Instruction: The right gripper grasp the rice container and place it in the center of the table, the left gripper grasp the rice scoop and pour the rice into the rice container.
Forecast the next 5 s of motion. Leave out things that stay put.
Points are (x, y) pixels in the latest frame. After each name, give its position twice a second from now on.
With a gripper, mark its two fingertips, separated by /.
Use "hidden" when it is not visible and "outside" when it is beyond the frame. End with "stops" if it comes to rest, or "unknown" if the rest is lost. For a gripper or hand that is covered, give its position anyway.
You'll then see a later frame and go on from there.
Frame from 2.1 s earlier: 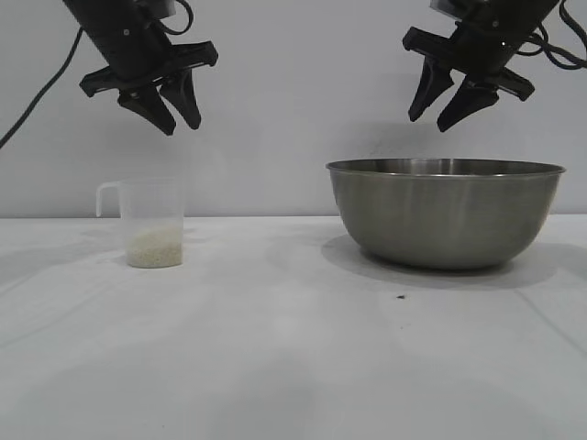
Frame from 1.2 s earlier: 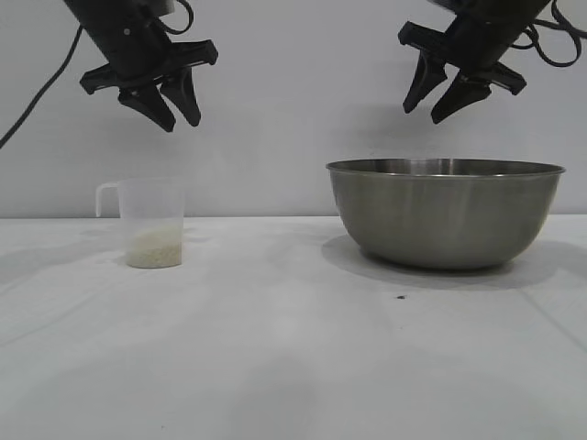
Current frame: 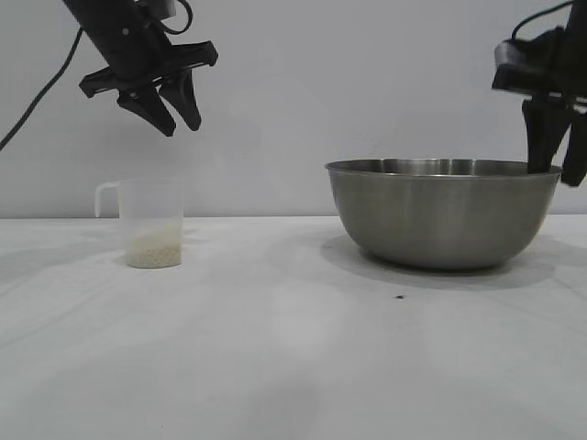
stainless steel bowl: (446, 212) (397, 224) (318, 239) (315, 246) stops
left gripper: (170, 136)/(195, 129) (169, 136)/(195, 129) (168, 136)/(193, 130) (166, 133)/(192, 128) (155, 115)/(181, 110) (143, 96)/(170, 92) (89, 90)/(119, 88) (43, 132)/(70, 129) (59, 202)/(76, 173) (77, 247)/(96, 237) (105, 241)/(127, 238)
right gripper: (537, 178)/(571, 185) (495, 205)/(516, 204) (417, 197)/(444, 197) (388, 128)/(436, 138) outside outside outside outside outside outside outside

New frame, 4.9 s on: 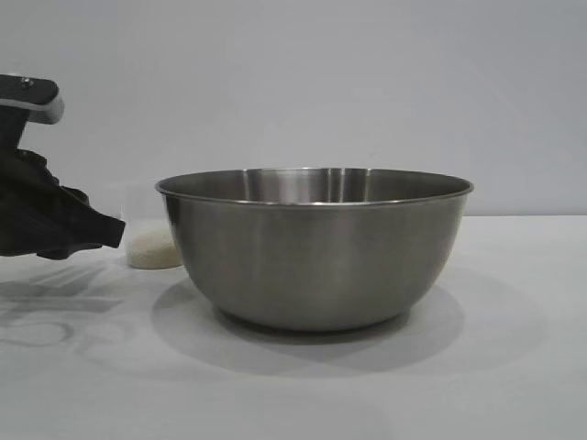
clear plastic measuring cup: (150, 223) (151, 223) (169, 209) (207, 170) (246, 131) (272, 110) (274, 122) (265, 124) (263, 106) (206, 67) (118, 143)
left gripper: (99, 240)/(122, 235) (125, 233)/(145, 234) (161, 196)/(178, 195) (216, 143)/(227, 137) (271, 90)/(276, 79) (311, 63)/(314, 50) (324, 84)/(331, 71) (317, 92)/(326, 81) (314, 75)/(323, 64) (224, 40)/(234, 30) (114, 124)/(123, 112)

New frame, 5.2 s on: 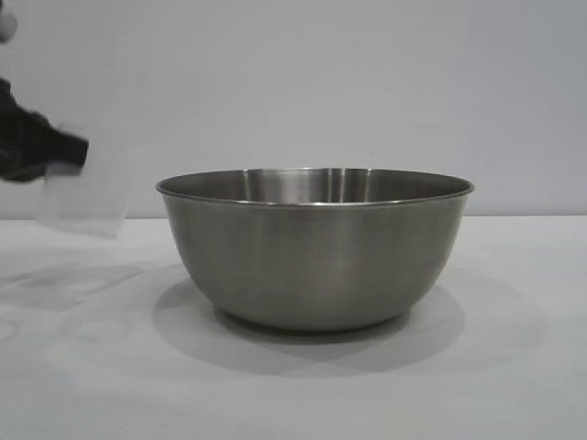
clear plastic measuring cup: (87, 182) (89, 244) (94, 245) stops
left gripper: (78, 166)/(86, 152) (65, 221)/(72, 208) outside outside outside outside outside outside outside outside outside

